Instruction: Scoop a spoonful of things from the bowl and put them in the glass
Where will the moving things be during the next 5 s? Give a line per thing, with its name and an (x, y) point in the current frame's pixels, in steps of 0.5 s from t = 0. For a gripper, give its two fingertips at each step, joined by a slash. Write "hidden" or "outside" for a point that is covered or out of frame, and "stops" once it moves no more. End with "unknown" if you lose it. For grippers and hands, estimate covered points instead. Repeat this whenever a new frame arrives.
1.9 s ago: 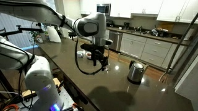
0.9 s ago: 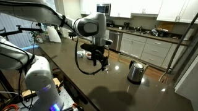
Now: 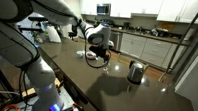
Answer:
gripper: (104, 62)/(98, 58) (102, 59)/(96, 55) (98, 58)/(92, 54) (97, 58)/(92, 54) (97, 58)/(91, 54) (97, 58)/(92, 54) (97, 58)/(92, 54) (97, 58)/(93, 53) (97, 58)/(93, 54) (96, 58)/(93, 55) (96, 58)/(94, 56)

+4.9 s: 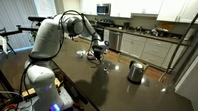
gripper: (96, 58)/(94, 56) (96, 58)/(95, 56) (97, 58)/(94, 55) (97, 58)/(94, 55) (97, 59)/(94, 54) (96, 58)/(94, 55) (96, 58)/(94, 55) (95, 56)/(95, 55) (95, 54)/(95, 54) (96, 52)/(96, 51) (98, 53)/(97, 51)

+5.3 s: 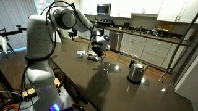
gripper: (99, 56)/(97, 53) (99, 57)/(95, 52) (98, 57)/(95, 51) (95, 57)/(93, 51) (93, 57)/(91, 51) (93, 56)/(92, 53) (93, 55)/(93, 54) (94, 54)/(94, 54) (95, 52)/(95, 51) stops

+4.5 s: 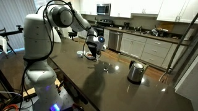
gripper: (96, 53)/(96, 53) (96, 53)/(95, 53) (95, 53)/(95, 53) (93, 54)/(93, 53) (91, 55)/(91, 54) (92, 56)/(91, 55) (91, 56)/(91, 56) (90, 54)/(90, 54) (91, 52)/(91, 52) (92, 51)/(92, 50) (95, 50)/(94, 50)

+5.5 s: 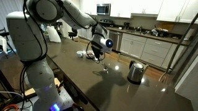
metal spoon: (96, 56) hidden hidden hidden (105, 68) (106, 67) (106, 64) (105, 61) (104, 58) (102, 55) (98, 54)
gripper: (98, 51)/(98, 51) (101, 54)/(101, 54) (104, 58)/(104, 58) (105, 61)/(105, 61) (106, 63)/(106, 63) (105, 63)/(105, 63) (104, 61)/(104, 61) (105, 61)/(105, 61) (104, 59)/(104, 59) (102, 54)/(102, 54) (95, 48)/(95, 48)

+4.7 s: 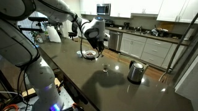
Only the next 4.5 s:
metal spoon: (102, 54) (97, 54) (92, 54) (91, 54) (91, 54) (91, 55) (92, 55) (93, 54) stops
gripper: (100, 52)/(100, 52) (93, 48)/(93, 47) (92, 49)/(92, 48) (91, 51)/(91, 51) (91, 53)/(90, 52) (90, 55)/(90, 54) (92, 56)/(91, 54) (94, 57)/(92, 56) (97, 56)/(95, 54) (101, 53)/(97, 50)

